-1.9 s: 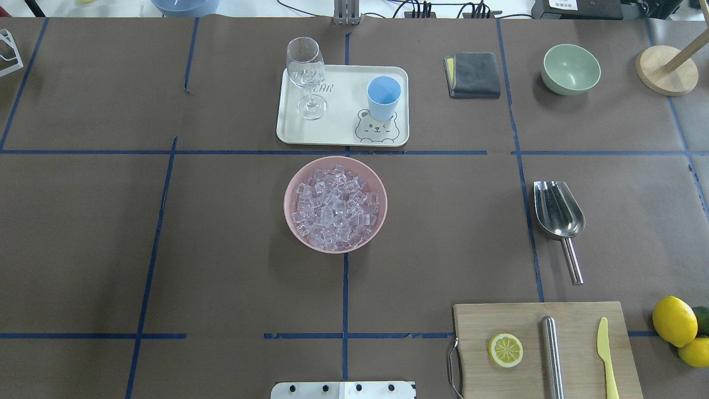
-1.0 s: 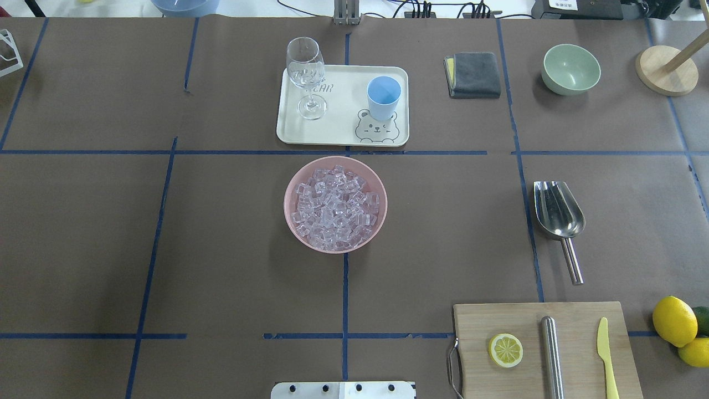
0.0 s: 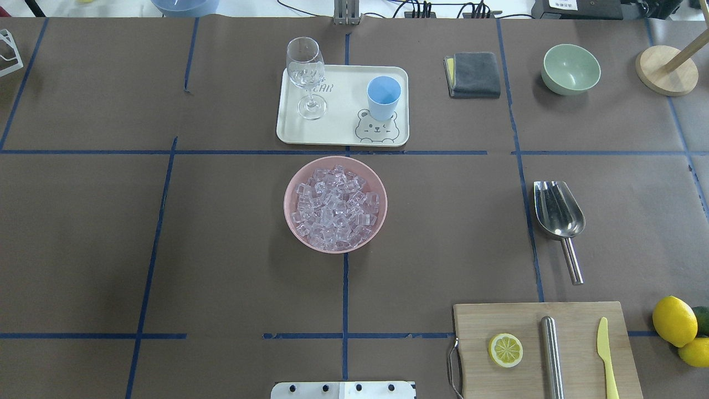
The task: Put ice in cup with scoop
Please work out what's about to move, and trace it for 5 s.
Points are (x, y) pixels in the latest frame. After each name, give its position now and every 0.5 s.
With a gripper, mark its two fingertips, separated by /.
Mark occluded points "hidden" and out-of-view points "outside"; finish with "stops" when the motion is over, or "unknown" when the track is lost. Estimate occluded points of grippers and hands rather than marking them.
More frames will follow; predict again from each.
robot's left gripper: outside outside (23, 112)/(37, 152) (139, 160)/(140, 201) (207, 177)/(205, 218) (259, 199)/(258, 239) (285, 201)/(287, 241) (290, 195)/(292, 234) stops
robot's right gripper: outside outside (686, 163)/outside (619, 160)/(657, 152) (561, 164)/(601, 162) (550, 188)/(592, 188) (566, 205)/(610, 205) (567, 213)/(612, 214) (563, 232)/(607, 233) (554, 259)/(598, 261) (554, 272)/(592, 273)

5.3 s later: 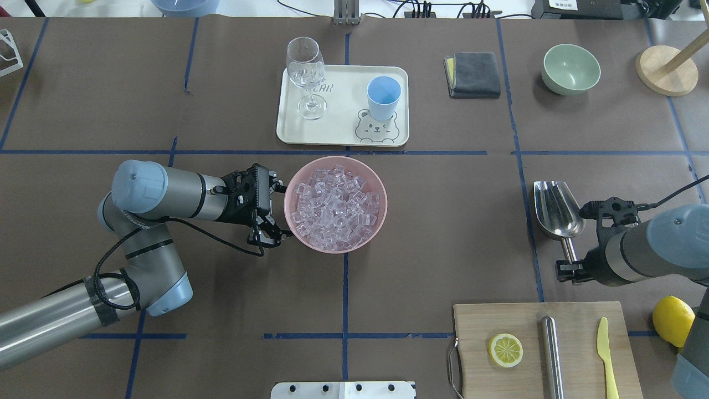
metal ice scoop: (559, 219) (555, 217) (539, 207) (516, 198) (491, 191) hidden hidden hidden hidden hidden hidden
robot's right gripper: (557, 277)/(583, 277) (565, 277)/(575, 277) (570, 261)/(578, 256) (570, 241)/(575, 232) (559, 231)/(565, 221) (521, 236)/(527, 225) (494, 231)/(500, 219) (462, 233)/(467, 221) (446, 234)/(451, 222) (438, 239)/(444, 227) (427, 232)/(432, 221)

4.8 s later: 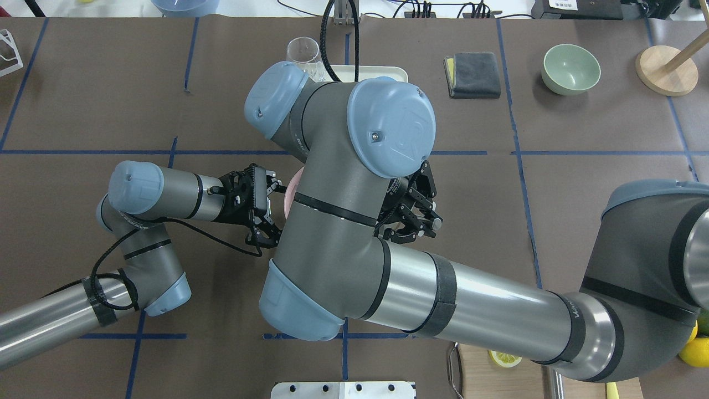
metal ice scoop: hidden hidden hidden hidden (340, 215) (348, 213) (353, 196) (364, 167) (392, 130) (402, 119) (412, 109)
robot's right gripper: (431, 235)/(436, 223) (418, 229)/(423, 218) (410, 232)/(415, 221) (403, 238)/(408, 228) (410, 242)/(415, 232) (415, 244)/(419, 234) (418, 237)/(423, 227) (423, 218)/(429, 209) (434, 194)/(444, 187) (437, 174)/(448, 170) (446, 160)/(456, 154)

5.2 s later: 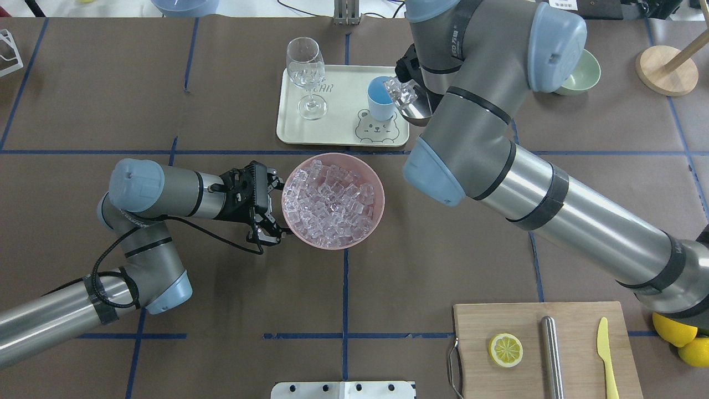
metal ice scoop: (417, 104) (415, 98) hidden hidden hidden hidden hidden hidden hidden hidden (463, 90)
robot's right gripper: (458, 156)/(467, 150) (470, 143)/(478, 135) (477, 130)/(484, 120) (488, 119)/(495, 110) (489, 109)/(495, 99) (486, 100)/(492, 90) (493, 91)/(498, 81) (504, 82)/(507, 72) (494, 82)/(499, 72) (480, 92)/(486, 83) (498, 136)/(507, 129)

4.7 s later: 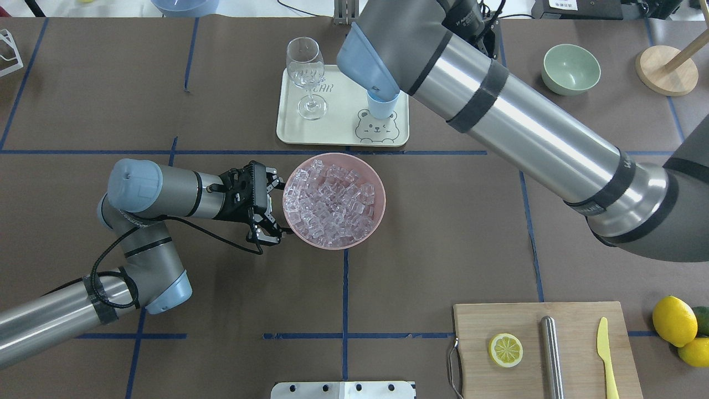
metal ice scoop: hidden (477, 96) (554, 131) (583, 165) (592, 194) (574, 216) (568, 224) (565, 229) stops
robot's right gripper: (481, 103)/(488, 95) (509, 151)/(519, 145) (581, 208)/(594, 205) (612, 242)/(624, 240) (598, 264)/(608, 263) (581, 283)/(591, 282) (579, 289)/(589, 288) (575, 295)/(585, 294) (567, 291)/(587, 288) (570, 263)/(613, 259) (625, 213)/(668, 203)

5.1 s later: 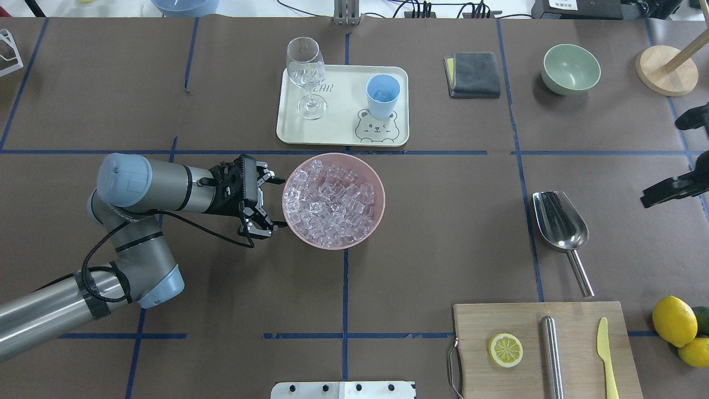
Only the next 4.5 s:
robot's left gripper: (285, 185)/(287, 225) (255, 169)/(257, 208) (187, 122)/(195, 159) (85, 71)/(103, 104) outside outside outside outside outside outside
robot's right gripper: (639, 207)/(682, 196) outside outside stops

